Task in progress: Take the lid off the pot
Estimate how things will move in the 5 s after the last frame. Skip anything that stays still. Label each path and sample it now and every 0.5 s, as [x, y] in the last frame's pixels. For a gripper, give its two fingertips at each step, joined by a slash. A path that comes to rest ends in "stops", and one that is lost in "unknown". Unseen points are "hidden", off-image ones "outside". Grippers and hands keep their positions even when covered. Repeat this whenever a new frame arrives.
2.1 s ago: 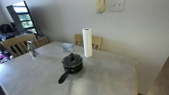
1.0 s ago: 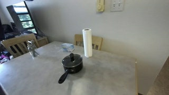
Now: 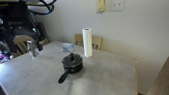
gripper: [41, 50]/[16, 52] [53, 45]/[31, 49] [62, 47]/[44, 51] [62, 47]/[44, 51] [60, 48]/[43, 51] [62, 49]/[47, 53] [65, 51]/[51, 54] [71, 51]/[59, 56] [76, 52]/[66, 59] [79, 56]/[68, 60] [74, 56]/[63, 58]

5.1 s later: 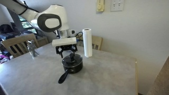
glass pot lid with black knob: [72, 60] [72, 60] [72, 60] [72, 60] [63, 56] [55, 53] [45, 56] [43, 61] [43, 66] [43, 69] [42, 69]
gripper: [74, 56]/[63, 58] [75, 55]/[64, 57] [75, 57]/[64, 60] [75, 57]/[69, 59] [72, 52]/[67, 54] [57, 49]/[52, 51] [48, 52]/[42, 54] [45, 58]/[40, 59] [44, 63]/[40, 64] [43, 66]/[39, 66] [45, 64]/[39, 65]

